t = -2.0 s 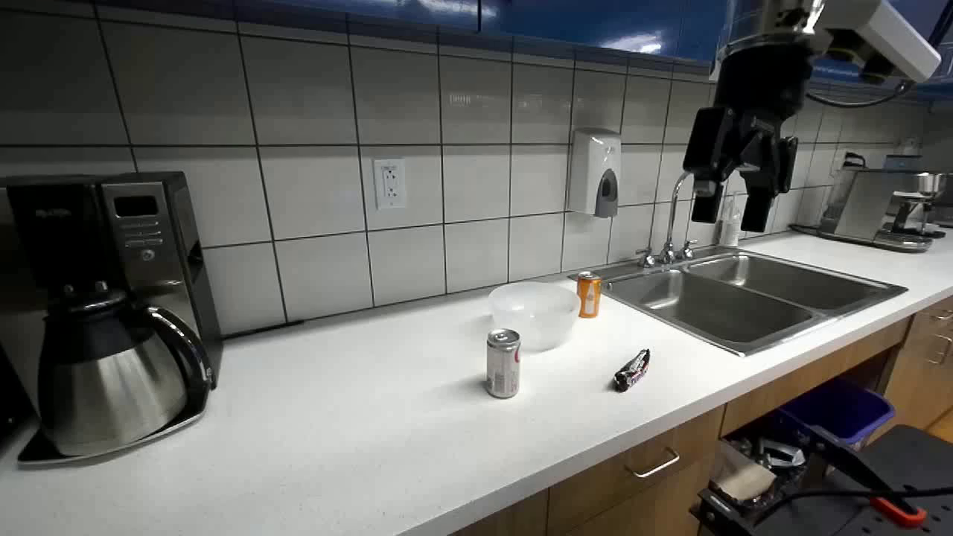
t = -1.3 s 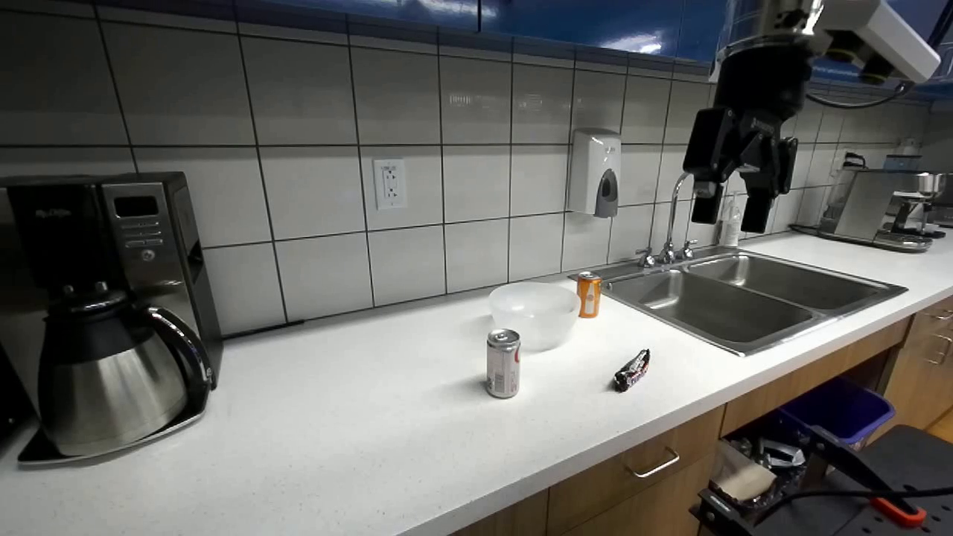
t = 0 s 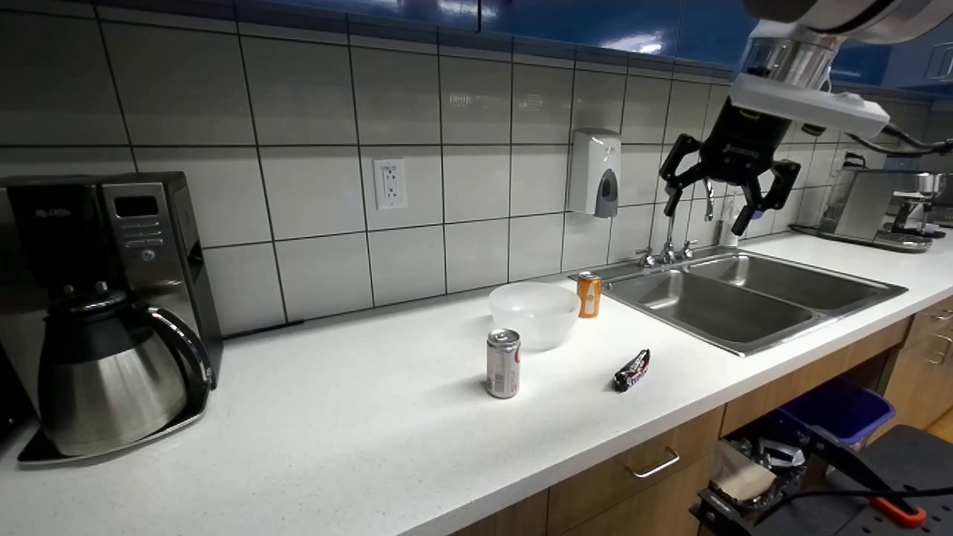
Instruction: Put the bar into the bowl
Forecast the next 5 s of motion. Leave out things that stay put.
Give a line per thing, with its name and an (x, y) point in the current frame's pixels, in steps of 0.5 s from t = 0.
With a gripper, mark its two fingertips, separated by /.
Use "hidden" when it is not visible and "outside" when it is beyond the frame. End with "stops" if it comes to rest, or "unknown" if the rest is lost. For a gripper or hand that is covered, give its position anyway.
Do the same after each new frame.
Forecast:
gripper: (733, 232)/(670, 217) (723, 262)/(662, 243) (720, 289)/(661, 268) (705, 297)/(651, 276) (691, 312)/(641, 294) (680, 332)/(631, 316) (671, 347)/(623, 331) (668, 360)/(621, 346) (668, 369)/(620, 354) (656, 372)/(628, 364) (655, 372)/(638, 367)

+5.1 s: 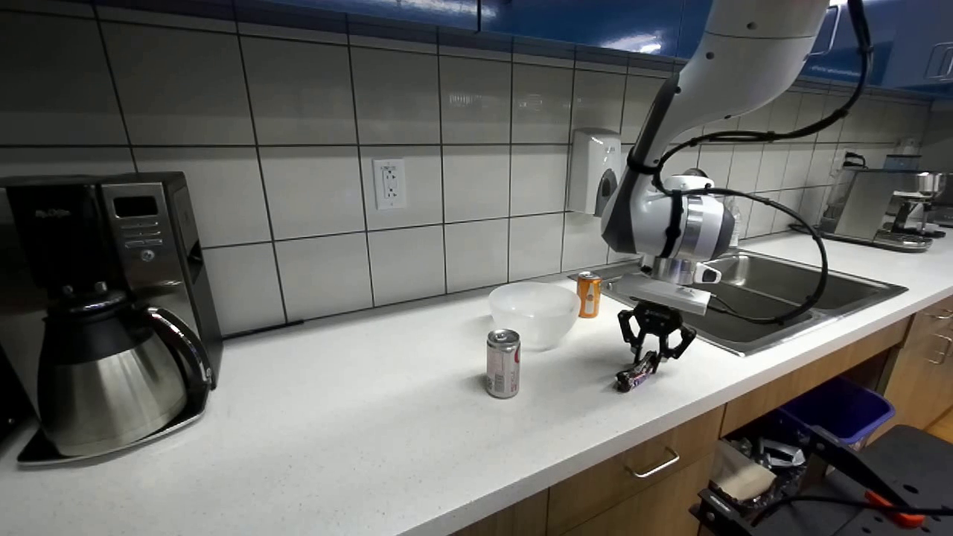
dark wrapped candy bar: (637, 372) (625, 337) (618, 299) (611, 264) (597, 263) (583, 262) (572, 267) (565, 277) (558, 287) (553, 302) (536, 328)
gripper: (655, 372)/(638, 367) (640, 337)/(627, 332) (633, 292)/(619, 287) (624, 259)/(611, 253) (613, 241)/(600, 236) (593, 252)/(581, 247) (581, 267)/(569, 262) (574, 277)/(563, 272) (565, 284)/(554, 279) (564, 291)/(553, 286) (576, 293)/(546, 281)

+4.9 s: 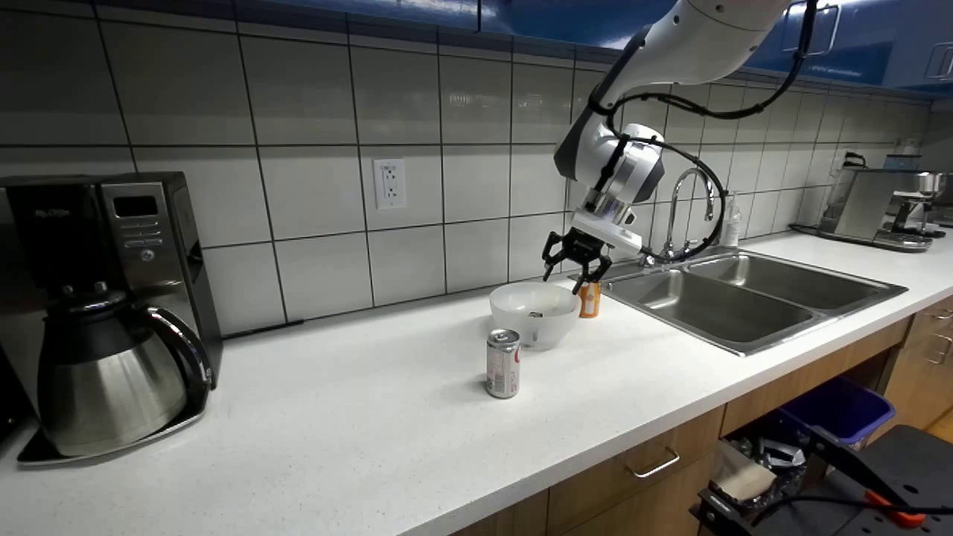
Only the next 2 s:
gripper: (574, 293)/(547, 282) (584, 291)/(548, 277) (601, 284)/(565, 270) (625, 278)/(587, 264) (663, 273)/(620, 262)

